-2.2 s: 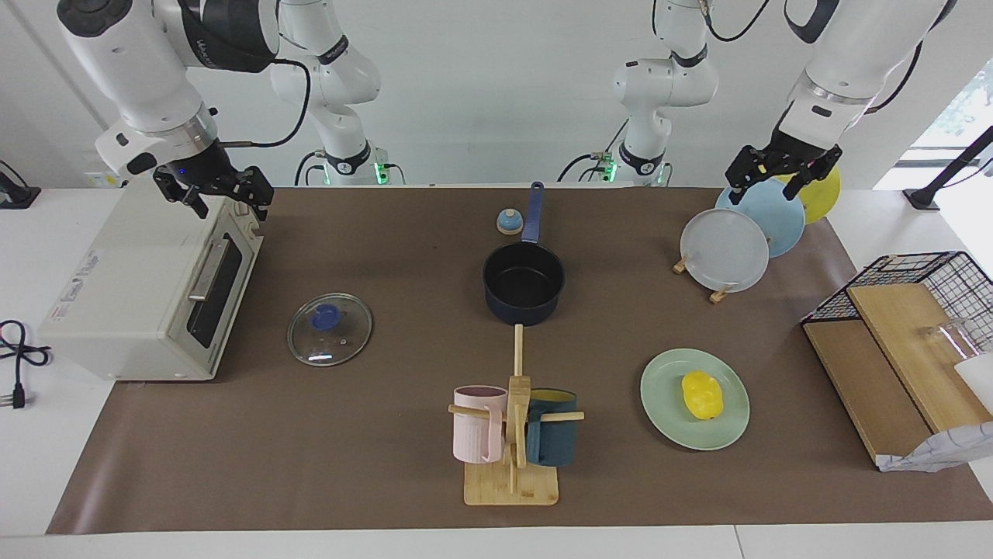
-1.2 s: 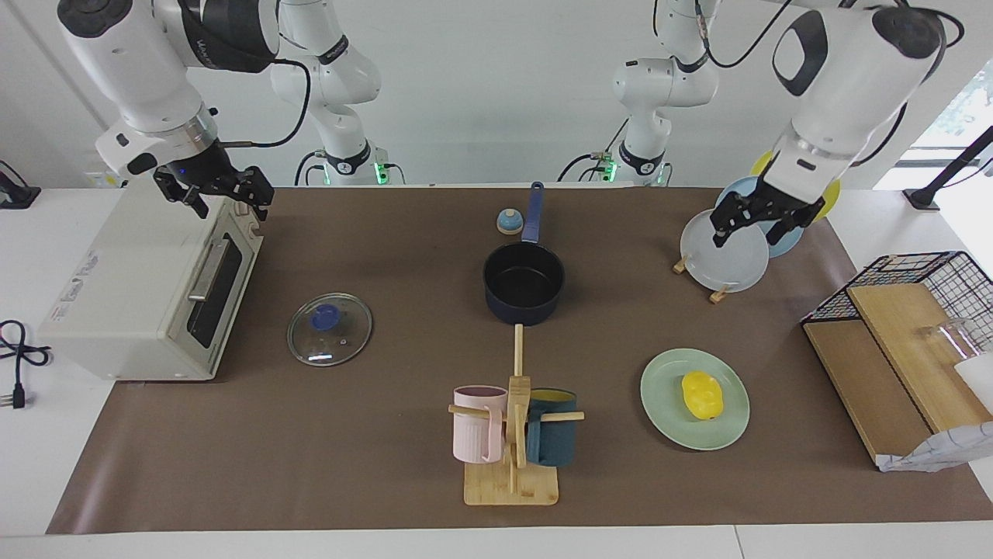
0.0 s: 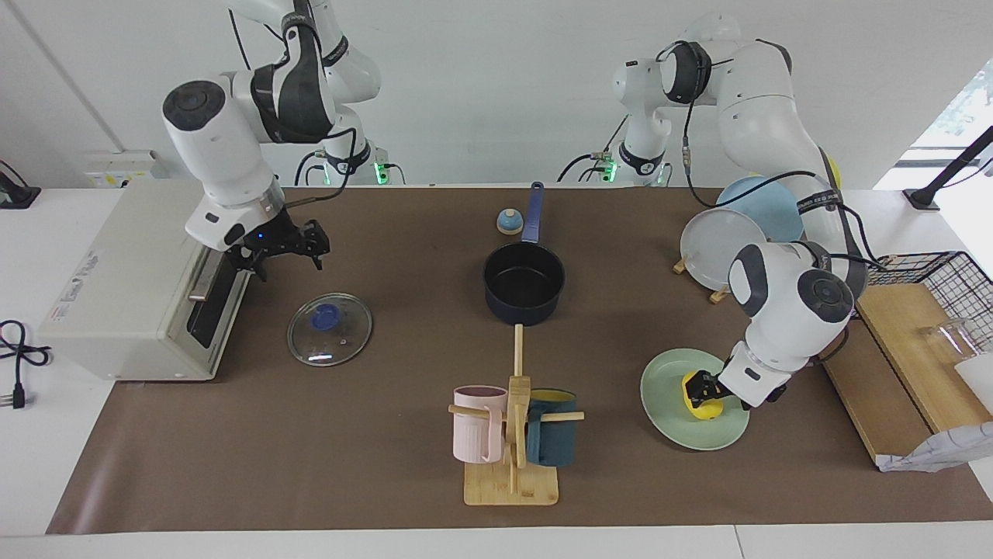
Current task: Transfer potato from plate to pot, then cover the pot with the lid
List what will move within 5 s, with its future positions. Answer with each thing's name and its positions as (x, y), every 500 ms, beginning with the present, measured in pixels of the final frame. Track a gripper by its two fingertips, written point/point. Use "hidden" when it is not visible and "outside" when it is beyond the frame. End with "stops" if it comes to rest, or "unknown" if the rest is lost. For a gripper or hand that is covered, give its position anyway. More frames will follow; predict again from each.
yellow potato: (701, 394) (703, 391) (704, 387) (653, 336) (556, 264) (522, 268) (519, 274) stops
glass lid with blue knob: (329, 329) (329, 329) (329, 329) (329, 329) (329, 329) (330, 327) (332, 317) (346, 296) (375, 283) (395, 280) (413, 278)
robot's left gripper: (698, 405)/(744, 406) (692, 404)/(737, 405) (698, 404)/(728, 405) (663, 334)/(695, 332) (516, 266)/(546, 267) (508, 273)/(535, 275) (505, 281)/(531, 283) (502, 285)/(528, 287) (500, 284)/(534, 287) (516, 277)/(558, 278) (652, 235)/(702, 234)
robot's right gripper: (266, 279)/(317, 269) (297, 320)/(342, 307) (304, 322)/(348, 310) (306, 323)/(348, 312) (308, 325)/(345, 316) (312, 325)/(341, 318) (312, 316)/(342, 308) (327, 291)/(359, 281) (360, 276)/(393, 267) (371, 277)/(404, 267) (379, 277)/(412, 267)

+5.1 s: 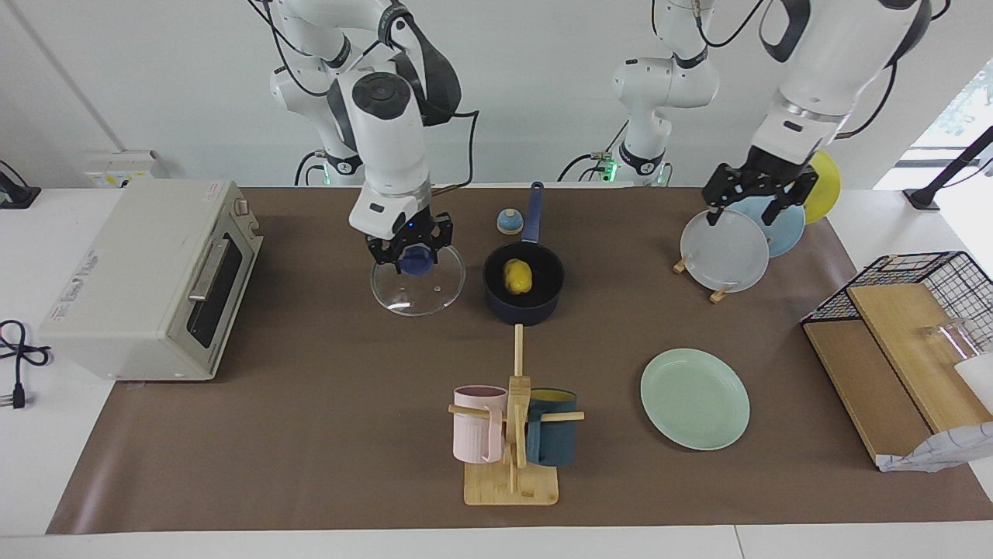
glass lid with blue knob: (417, 278) (472, 272) (522, 267) stops
robot's left gripper: (706, 224)/(757, 223) (748, 214)/(798, 213) (746, 210)/(796, 209) (753, 211)/(804, 209) (759, 215)/(809, 213) (755, 215)/(806, 213) stops
robot's right gripper: (397, 272)/(429, 263) (483, 254)/(514, 248) (508, 262)/(536, 255) (516, 266)/(543, 260) (514, 268)/(541, 261) (512, 267)/(539, 262) (511, 267)/(539, 262) (499, 271)/(540, 265) (428, 265)/(480, 262) (289, 219)/(348, 219) (247, 220)/(302, 222)

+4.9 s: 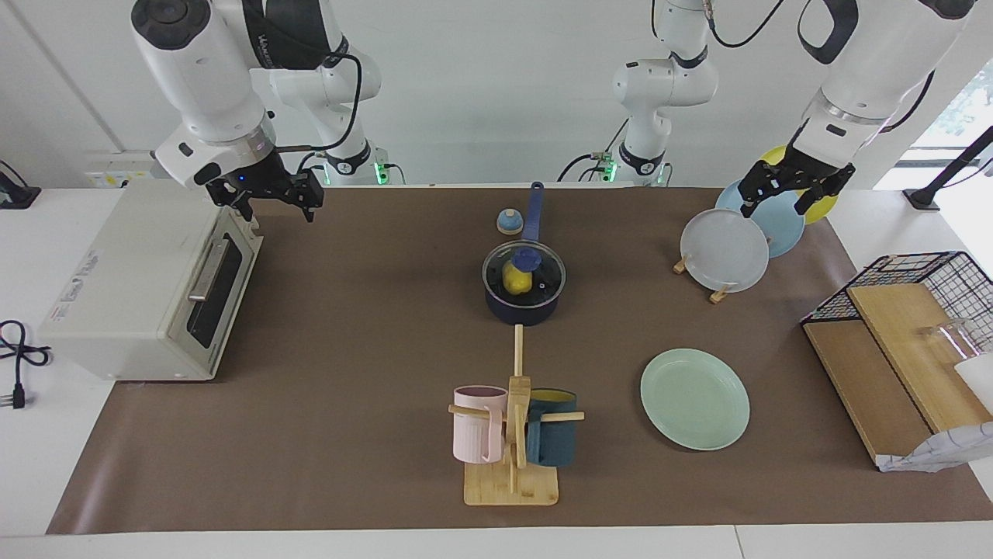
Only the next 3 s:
robot's right gripper: (251, 217)/(308, 218) (240, 222)/(295, 223) (237, 222)/(292, 224) (228, 225)/(284, 227) (215, 226)/(271, 229) stops

